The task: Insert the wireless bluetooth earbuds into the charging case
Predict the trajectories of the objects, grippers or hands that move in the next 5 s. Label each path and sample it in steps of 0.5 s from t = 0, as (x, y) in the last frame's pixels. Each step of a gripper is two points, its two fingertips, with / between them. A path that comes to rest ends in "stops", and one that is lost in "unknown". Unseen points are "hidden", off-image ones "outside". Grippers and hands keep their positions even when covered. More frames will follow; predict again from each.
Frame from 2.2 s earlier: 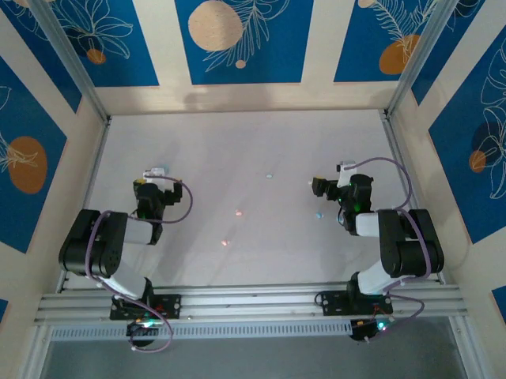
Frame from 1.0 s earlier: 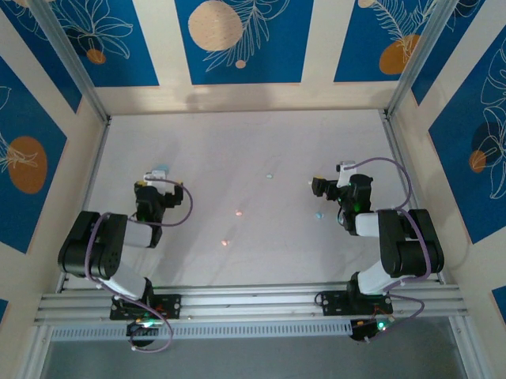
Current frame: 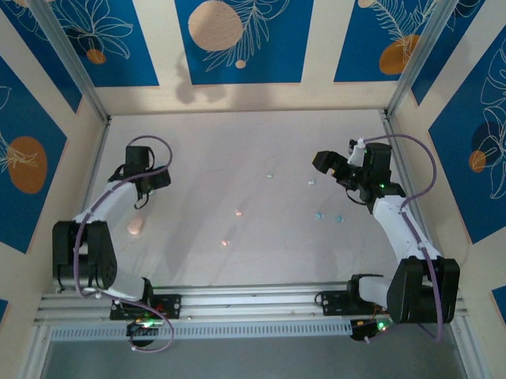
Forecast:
mint green charging case: hidden (149, 189) (149, 189) (157, 190) (201, 193) (233, 196) (240, 200) (241, 200) (241, 200) (244, 201) (256, 204)
robot's left gripper: (140, 182)/(162, 176) (139, 187)/(159, 181) (141, 186)/(157, 183) (146, 188)/(157, 186) (198, 189)/(207, 191) (238, 193)/(245, 199) (238, 191)/(249, 199) (234, 190)/(248, 198) (237, 192)/(251, 199) (240, 197)/(255, 202) (252, 203)/(266, 204)

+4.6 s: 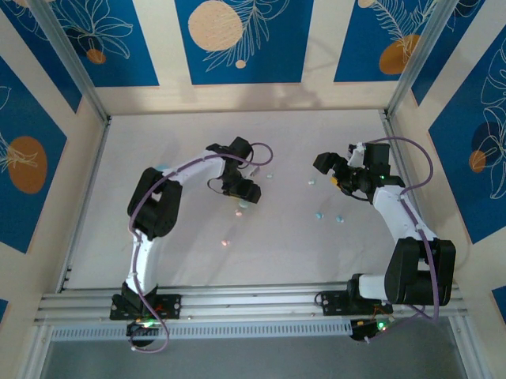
mint green charging case: (245, 201) (259, 205) (261, 204) (261, 204) (261, 204) (259, 203) (258, 203) (258, 204) (256, 197) (253, 191) (252, 189)
robot's left gripper: (241, 198)/(256, 202) (255, 204)/(268, 204) (224, 183)/(242, 182) (186, 184)/(209, 181) (183, 184)/(206, 180) (184, 183)/(207, 179) (184, 183)/(207, 179) (184, 183)/(207, 179) (186, 184)/(209, 180) (219, 180)/(233, 178) (242, 188)/(251, 187)
robot's right gripper: (315, 164)/(331, 178) (311, 165)/(326, 177) (272, 195)/(290, 196) (256, 206)/(276, 203) (255, 207)/(272, 204) (252, 204)/(270, 202) (245, 201)/(262, 198) (251, 207)/(265, 203) (254, 207)/(263, 202) (249, 199)/(253, 189) (247, 197)/(251, 187)

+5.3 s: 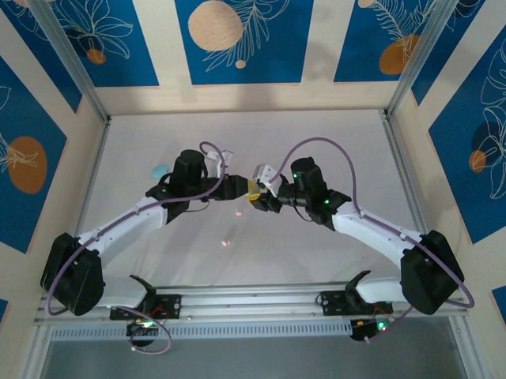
mint green charging case: (252, 189) (253, 172) (254, 166) (255, 165) (255, 159) (255, 159) (253, 165) stops
robot's left gripper: (248, 187)/(253, 187) (248, 170)/(251, 168) (250, 165)/(252, 162) (251, 164)/(252, 161) (250, 162)/(253, 158) (235, 162)/(246, 176) (245, 166)/(252, 184) (249, 165)/(253, 177) (250, 164)/(254, 177) (251, 164)/(254, 174) (251, 168)/(254, 177)
robot's right gripper: (248, 196)/(252, 186) (262, 182)/(270, 162) (256, 172)/(261, 154) (255, 172)/(258, 155) (254, 168)/(256, 157) (257, 164)/(257, 155) (255, 172)/(253, 162) (255, 174)/(253, 165) (255, 173)/(253, 164) (256, 173)/(253, 160) (257, 157)/(257, 146)

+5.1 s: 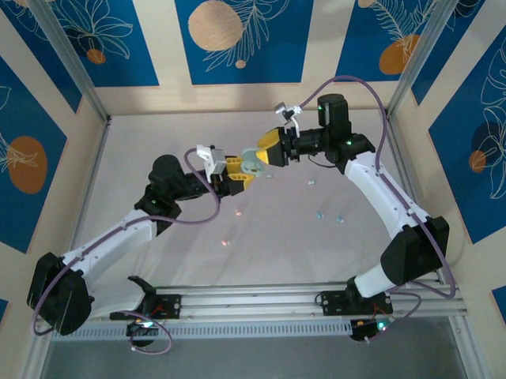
mint green charging case: (252, 163) (248, 166) (246, 165) (247, 160) (247, 156) stops
robot's left gripper: (250, 166)/(253, 175) (246, 167)/(250, 175) (241, 164)/(245, 173) (244, 158)/(249, 166) (245, 154)/(249, 163) (245, 150)/(251, 162) stops
robot's right gripper: (257, 154)/(258, 144) (279, 130)/(285, 126) (275, 135)/(280, 139) (251, 147)/(255, 155) (247, 154)/(248, 160) stops

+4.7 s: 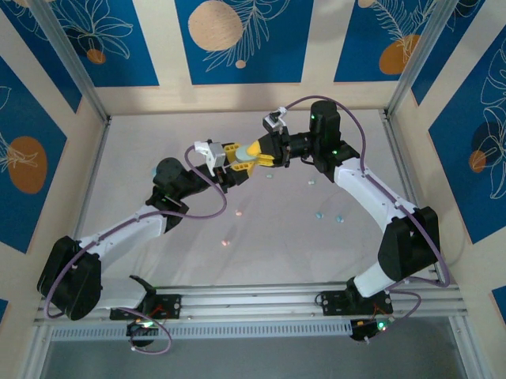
robot's left gripper: (249, 150)/(254, 162) (248, 149)/(255, 163) (249, 150)/(255, 162) (250, 152)/(255, 162) (251, 154)/(255, 163) (256, 159)/(259, 168) (257, 161)/(260, 170) (257, 164)/(260, 172) (258, 164)/(260, 172) (254, 162)/(257, 170) (254, 160)/(257, 169)
robot's right gripper: (248, 153)/(248, 157) (248, 153)/(248, 157) (248, 153)/(248, 157) (249, 152)/(250, 158) (262, 150)/(267, 149) (260, 165)/(267, 154) (259, 168)/(266, 155) (260, 161)/(268, 151) (261, 144)/(270, 140) (289, 128)/(298, 128) (259, 150)/(262, 158)

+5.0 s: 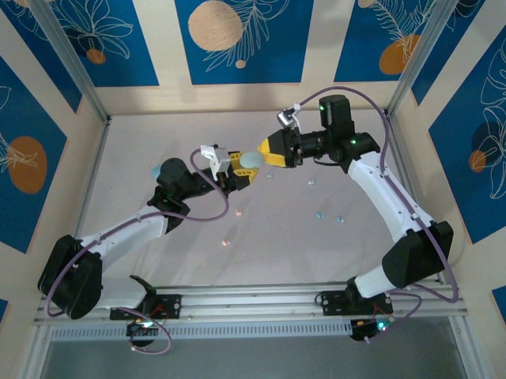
robot's right gripper: (259, 150)/(262, 158) (251, 157)/(252, 162) (252, 158)/(253, 162) (254, 153)/(256, 162) (259, 165)/(266, 155) (258, 167)/(267, 155) (256, 155)/(266, 146) (255, 151)/(266, 145) (265, 148)/(273, 143) (309, 131)/(317, 134) (317, 174)/(322, 178)

